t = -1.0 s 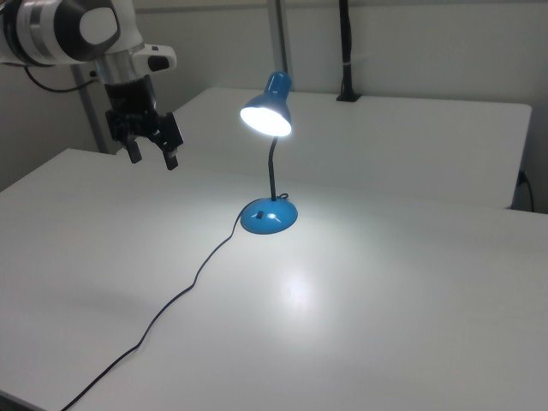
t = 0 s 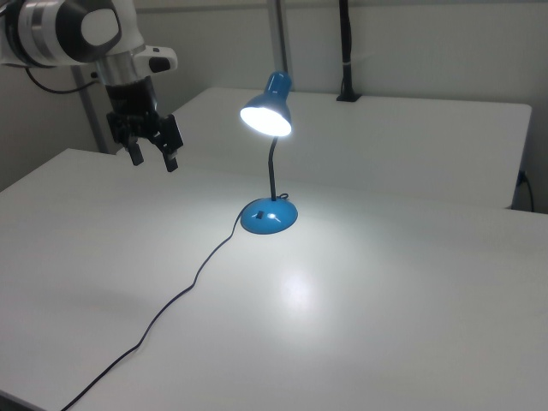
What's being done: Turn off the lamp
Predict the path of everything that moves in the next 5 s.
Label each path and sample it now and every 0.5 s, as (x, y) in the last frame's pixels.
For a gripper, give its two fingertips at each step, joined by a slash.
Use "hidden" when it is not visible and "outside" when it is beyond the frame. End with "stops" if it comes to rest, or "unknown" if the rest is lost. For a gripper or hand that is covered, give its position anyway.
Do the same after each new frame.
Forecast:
gripper: (172, 170)/(141, 164) (162, 174)/(155, 173) (167, 170)/(167, 170) (204, 171)/(204, 171) (233, 185)/(232, 185) (248, 198)/(248, 198) (257, 208)/(257, 208) (264, 218)/(264, 218) (264, 215)/(264, 215) (262, 212)/(262, 212) (262, 217)/(262, 217)

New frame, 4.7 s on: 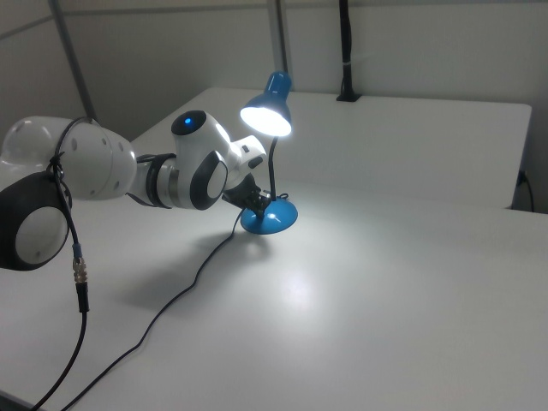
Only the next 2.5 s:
gripper: (262, 215)/(262, 215) (262, 217)/(262, 217) (251, 221)/(243, 220) (196, 196)/(176, 197) (163, 171)/(129, 171) (165, 164)/(127, 162)

